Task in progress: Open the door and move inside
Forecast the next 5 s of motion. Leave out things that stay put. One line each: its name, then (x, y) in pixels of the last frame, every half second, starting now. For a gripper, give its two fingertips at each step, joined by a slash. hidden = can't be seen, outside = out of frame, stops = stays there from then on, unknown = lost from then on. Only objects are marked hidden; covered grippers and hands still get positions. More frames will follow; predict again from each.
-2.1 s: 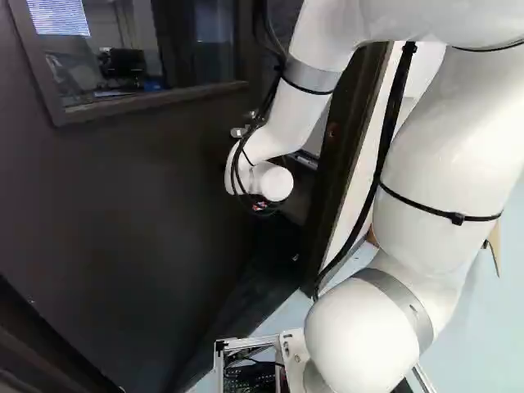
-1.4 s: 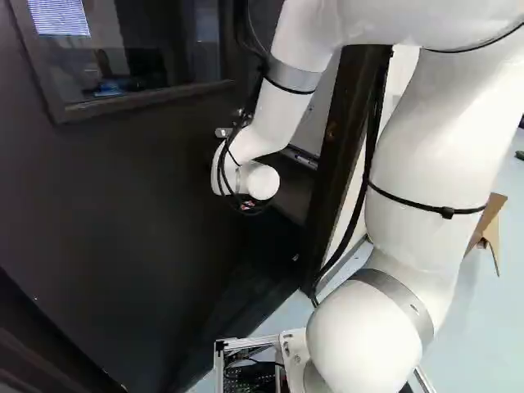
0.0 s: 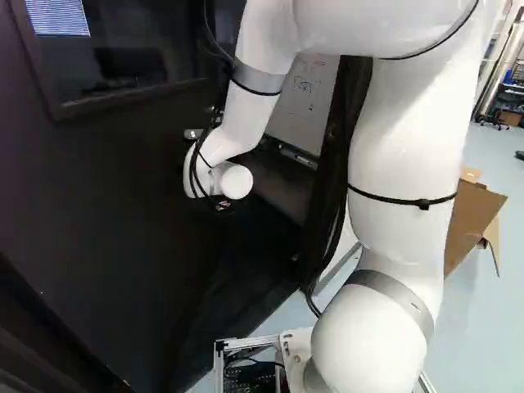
dark door with window: (113, 172) (104, 172) (95, 173) (87, 174) (78, 175) (71, 177) (64, 180) (56, 183) (47, 186) (38, 191) (28, 197)
robot's right gripper: (184, 165)/(218, 161) (171, 166)/(206, 161) (156, 169)/(192, 161) (142, 171)/(178, 161) (128, 174)/(165, 161) (115, 175)/(153, 162) (103, 177)/(141, 162) (90, 179)/(130, 163) (77, 181)/(117, 164) (61, 189)/(103, 168) (45, 198)/(88, 173)

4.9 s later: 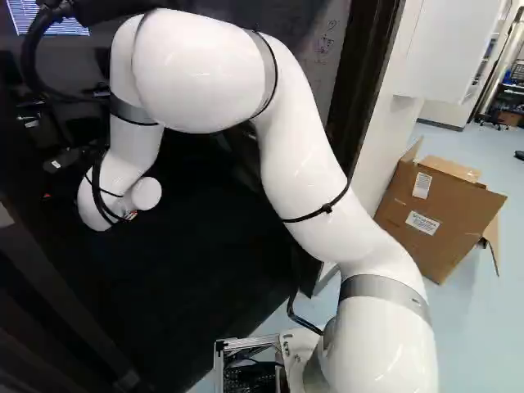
dark door with window: (30, 196) (24, 201) (20, 206) (18, 210) stops
robot's right gripper: (48, 196)/(91, 172) (38, 202)/(82, 175) (38, 202)/(82, 175) (45, 201)/(89, 175) (65, 197)/(108, 174) (89, 191)/(130, 170) (111, 185)/(150, 168) (133, 179)/(170, 165) (153, 174)/(189, 163) (170, 171)/(205, 162) (185, 169)/(219, 162)

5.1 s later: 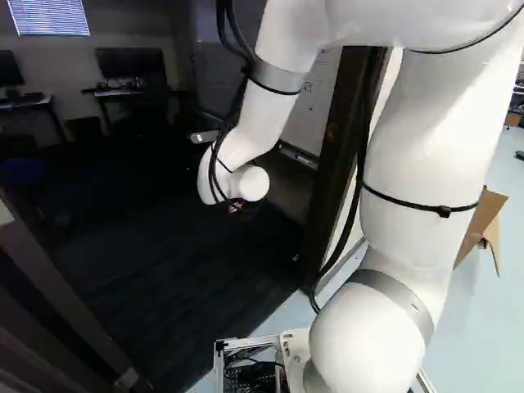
dark door with window: (16, 213) (16, 213) (16, 213) (16, 213) (15, 214) (14, 215) (19, 212) (35, 201) (50, 192) (67, 184) (85, 179)
robot's right gripper: (188, 169)/(221, 162) (201, 168)/(235, 162) (215, 167)/(248, 162) (228, 166)/(261, 162) (234, 165)/(266, 163) stops

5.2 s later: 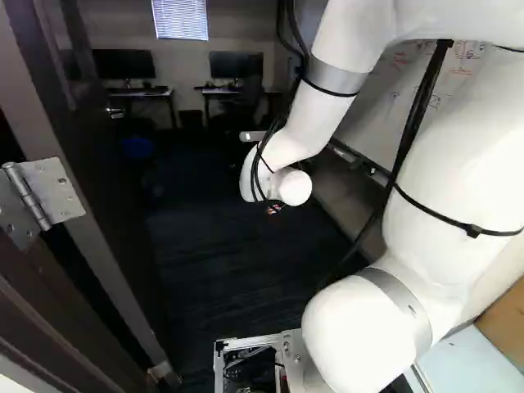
dark door with window: (92, 177) (101, 178) (97, 182) (81, 190) (70, 197) (59, 210) (45, 233) (33, 282) (24, 338) (13, 375) hidden

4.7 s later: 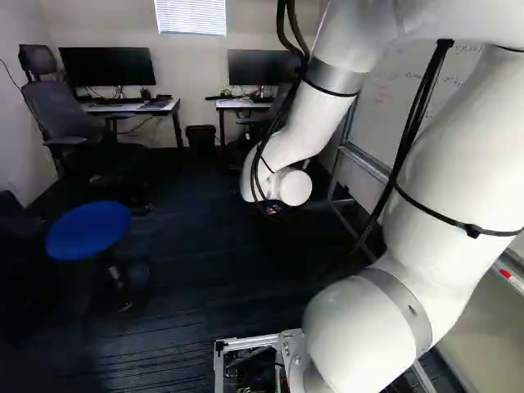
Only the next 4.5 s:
robot's right gripper: (234, 165)/(266, 163) (234, 165)/(266, 163) (234, 165)/(266, 163) (234, 165)/(266, 163) (234, 165)/(266, 163) (234, 166)/(266, 163) (241, 167)/(274, 164) (257, 171)/(291, 169) (268, 176)/(303, 175) (271, 178)/(307, 176)

